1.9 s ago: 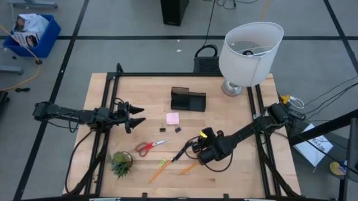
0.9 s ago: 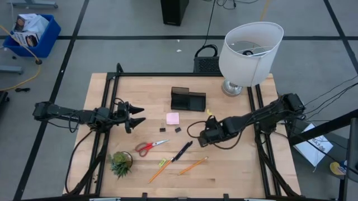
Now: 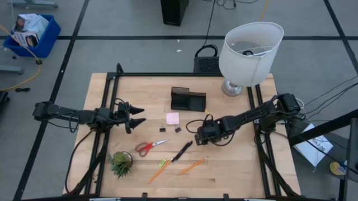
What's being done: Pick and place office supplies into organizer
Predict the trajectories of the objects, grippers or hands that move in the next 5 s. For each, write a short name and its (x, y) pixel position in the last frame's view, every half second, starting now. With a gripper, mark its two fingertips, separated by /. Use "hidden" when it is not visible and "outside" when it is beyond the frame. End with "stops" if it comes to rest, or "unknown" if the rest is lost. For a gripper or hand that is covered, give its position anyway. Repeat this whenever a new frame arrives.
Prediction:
robot's right gripper: (201, 142)/(208, 141) (203, 144)/(208, 144) (200, 148)/(205, 147) (200, 146)/(209, 145) (202, 142)/(211, 141) (202, 141)/(211, 139) (202, 138)/(211, 137) (202, 137)/(210, 135) (204, 139)/(212, 137) (207, 141)/(215, 139) (208, 142)/(215, 139)

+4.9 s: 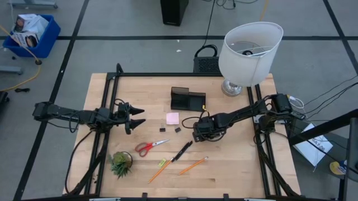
robot's right gripper: (208, 141)/(215, 139) (208, 141)/(215, 139) (211, 141)/(216, 140) (209, 140)/(214, 139) (193, 130)/(197, 128) (182, 114)/(185, 113) (179, 107)/(183, 105) (179, 103)/(183, 101) (178, 103)/(183, 100) (173, 112)/(178, 109) (172, 128)/(176, 123)

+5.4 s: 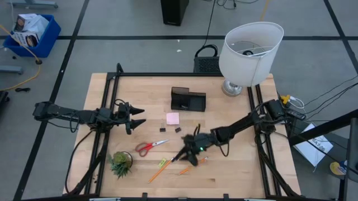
orange pencil: (193, 166) (193, 166) (193, 166) (193, 166) (193, 166) (193, 166) (192, 165) (188, 163) (187, 162) stops
robot's right gripper: (179, 160)/(179, 155) (187, 173)/(187, 167) (192, 177)/(190, 170) (203, 168)/(200, 161) (207, 161)/(204, 154) (207, 161)/(205, 154) (206, 158)/(206, 157) (200, 157)/(200, 157) (197, 153)/(197, 153) (195, 156)/(195, 155) (196, 161)/(195, 155)

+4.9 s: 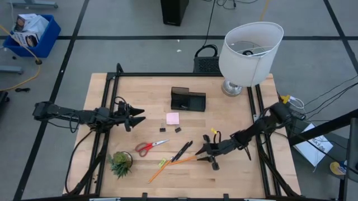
orange pencil: (185, 160) (185, 160) (185, 160) (185, 161) (186, 157) (185, 135) (186, 112) (187, 98) (186, 93) stops
black pen: (180, 152) (180, 152) (179, 150) (175, 141) stops
robot's right gripper: (196, 160)/(195, 155) (196, 160)/(195, 154) (197, 158)/(196, 156) (196, 160)/(195, 159) (194, 158)/(194, 158) (195, 133)/(195, 132) (194, 112)/(194, 111) (199, 98)/(199, 97) (195, 93)/(195, 92) stops

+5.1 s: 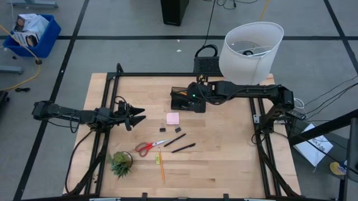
robot's right gripper: (194, 94)/(194, 90) (199, 99)/(200, 95) (201, 102)/(201, 102) (194, 91)/(194, 91) (196, 92)/(196, 92) (198, 96)/(198, 96) (190, 93)/(190, 93) (192, 100)/(192, 100) (190, 109)/(190, 109) (192, 146)/(191, 144) (194, 150)/(193, 144)

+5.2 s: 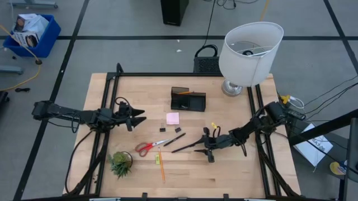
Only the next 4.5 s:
black pen: (183, 147) (183, 146) (182, 145) (182, 138) (182, 129) (182, 119) (185, 99) stops
robot's right gripper: (194, 150)/(193, 144) (192, 147)/(192, 141) (192, 146)/(192, 143) (192, 147)/(192, 145) (189, 143)/(189, 141) (192, 122)/(192, 120) (193, 102)/(194, 101) (193, 93)/(193, 91) (189, 93)/(190, 91) (184, 91)/(185, 85)

